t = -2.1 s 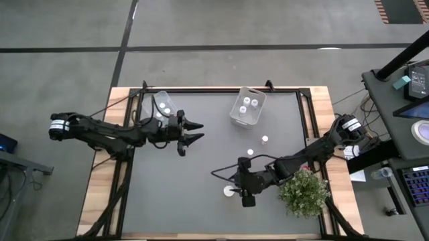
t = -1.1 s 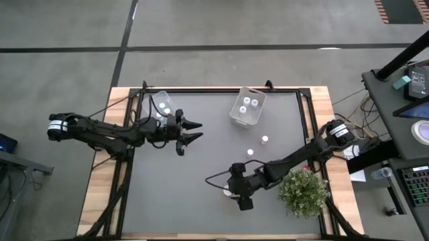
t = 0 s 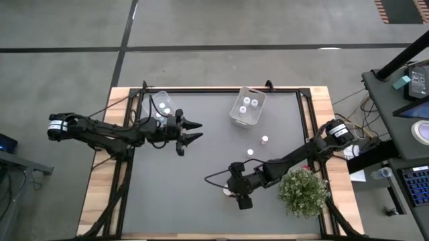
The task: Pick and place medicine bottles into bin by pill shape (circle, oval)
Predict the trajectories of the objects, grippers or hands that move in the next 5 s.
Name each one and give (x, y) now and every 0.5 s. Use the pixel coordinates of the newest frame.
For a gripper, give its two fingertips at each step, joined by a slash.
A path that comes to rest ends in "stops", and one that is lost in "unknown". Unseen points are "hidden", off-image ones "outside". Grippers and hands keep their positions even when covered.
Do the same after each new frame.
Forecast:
large amber bottle with white cap: (229, 191) (229, 191) (231, 163) (249, 112) (251, 110) (250, 112) stops
robot's left gripper: (202, 126)/(203, 133) (202, 126)/(203, 133) (202, 126)/(203, 133) (202, 125)/(203, 133) (202, 125)/(203, 133) (202, 125)/(203, 133) (202, 125)/(203, 133) (202, 125)/(203, 133) (202, 125)/(203, 133) (204, 127)/(205, 135) (225, 131)/(226, 138)
robot's right gripper: (228, 198)/(225, 186) (227, 197)/(225, 187) (228, 170)/(228, 160) (244, 116)/(249, 109) (248, 110)/(253, 104) (245, 112)/(251, 107) (243, 113)/(250, 108) (245, 110)/(252, 104) (245, 125)/(249, 116) (253, 138)/(254, 127) (272, 135)/(273, 123)

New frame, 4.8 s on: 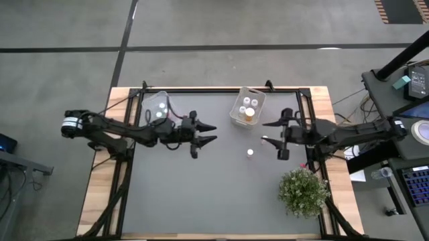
small bottle of bluish pills: (250, 154) (250, 154) (250, 154) hidden hidden hidden hidden hidden hidden (187, 120) hidden
robot's left gripper: (216, 129)/(217, 136) (228, 136)/(230, 143) (237, 140)/(239, 147) (254, 147)/(255, 154) (252, 148)/(252, 157) (251, 148)/(252, 159) (251, 148)/(252, 156) (251, 149)/(252, 154) (238, 142)/(239, 147) (203, 122)/(206, 127) (169, 112)/(173, 115)
robot's right gripper: (265, 136)/(266, 124) (276, 135)/(277, 123) (280, 133)/(281, 121) (279, 133)/(281, 121) (279, 134)/(280, 122) (278, 133)/(280, 122) stops

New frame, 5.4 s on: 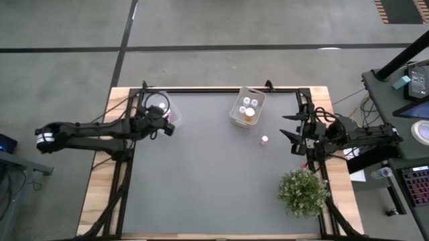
robot's left gripper: (164, 113)/(167, 115) (166, 115)/(169, 117) (167, 115)/(171, 117) (164, 113)/(168, 115) (166, 115)/(169, 118) (164, 114)/(171, 118) (166, 111)/(173, 116) (191, 118)/(193, 128) stops
robot's right gripper: (276, 131)/(278, 119) (276, 131)/(278, 119) (276, 131)/(278, 120) (276, 131)/(278, 120) (276, 131)/(278, 120) (276, 131)/(278, 120) (276, 131)/(278, 120) (274, 130)/(273, 121) (260, 136)/(265, 131) (263, 139)/(269, 134) (258, 139)/(264, 134)

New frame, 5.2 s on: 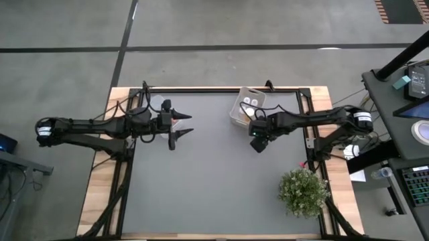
robot's left gripper: (192, 117)/(193, 128) (192, 117)/(193, 128) (192, 117)/(193, 128) (192, 117)/(193, 128) (192, 117)/(193, 128) (192, 117)/(193, 128) (192, 117)/(193, 128) (192, 118)/(193, 128) (201, 129)/(203, 138) (218, 137)/(219, 147) (223, 140)/(224, 152)
robot's right gripper: (258, 140)/(264, 134) (257, 144)/(263, 138) (258, 143)/(261, 139) (246, 146)/(249, 143) (224, 151)/(225, 146) (217, 151)/(218, 147) (217, 152)/(218, 145) (221, 146)/(223, 138) (231, 148)/(232, 140) (241, 139)/(242, 131) (252, 137)/(252, 128)

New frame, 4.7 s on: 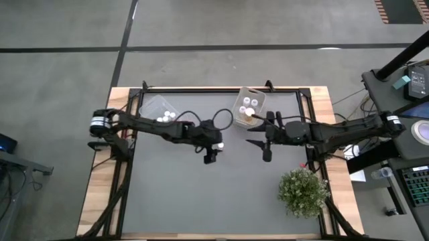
small bottle of pink pills: (221, 147) (221, 147) (221, 147) hidden (180, 102) hidden hidden hidden hidden hidden (160, 111)
robot's left gripper: (220, 139)/(221, 150) (222, 139)/(223, 151) (221, 141)/(222, 149) (221, 142)/(222, 147) (199, 114)/(201, 118) (159, 99)/(163, 100) (157, 107)/(160, 108) (157, 109)/(161, 110) (156, 106)/(161, 108) (168, 104)/(172, 107) (171, 132)/(172, 138)
robot's right gripper: (247, 139)/(248, 130) (252, 137)/(253, 129) (252, 137)/(253, 129) (252, 137)/(253, 129) (252, 138)/(253, 129) (252, 137)/(253, 129) (252, 137)/(253, 129) (252, 138)/(253, 129) (252, 138)/(253, 129) (255, 139)/(256, 130) (274, 138)/(274, 131)

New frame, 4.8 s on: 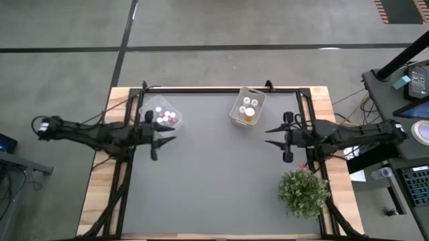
robot's left gripper: (176, 129)/(177, 135) (165, 134)/(165, 140) (167, 138)/(167, 144) (169, 140)/(169, 146) stops
robot's right gripper: (267, 139)/(267, 132) (280, 136)/(281, 131) (282, 136)/(282, 134) (274, 145)/(274, 145) (273, 144)/(273, 144) (273, 142)/(273, 142) (273, 136)/(273, 136) stops

